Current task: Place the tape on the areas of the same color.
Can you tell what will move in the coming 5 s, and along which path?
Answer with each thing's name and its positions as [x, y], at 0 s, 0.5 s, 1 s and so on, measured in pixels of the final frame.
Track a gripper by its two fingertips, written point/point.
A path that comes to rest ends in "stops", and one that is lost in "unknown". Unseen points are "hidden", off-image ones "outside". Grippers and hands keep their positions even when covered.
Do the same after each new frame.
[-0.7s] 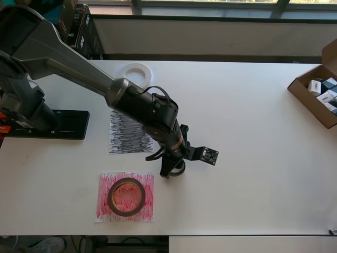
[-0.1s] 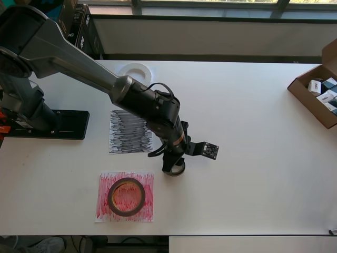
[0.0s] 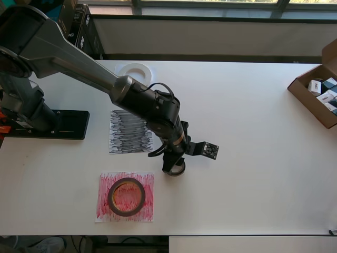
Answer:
small black tape roll: [176, 167] [176, 167] [178, 167] [163, 138] [149, 130] [137, 128] [130, 128] stops
robot's right gripper: [182, 152]/[180, 160] [181, 154]/[179, 161] [180, 156]/[180, 158] [166, 128]/[166, 130] [141, 114]/[141, 116] [132, 119]/[132, 120] [128, 119]/[129, 121] [130, 118]/[131, 123] [139, 108]/[141, 113] [118, 81]/[120, 84] [89, 64]/[89, 64]

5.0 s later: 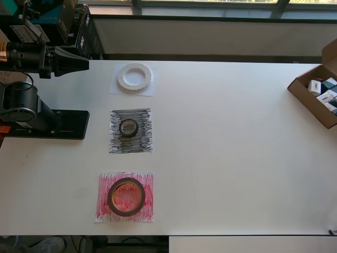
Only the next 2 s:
robot's right gripper: [89, 64]/[89, 64] [71, 61]/[71, 61] [86, 74]/[86, 74] [89, 80]/[89, 80] [93, 90]/[93, 90]

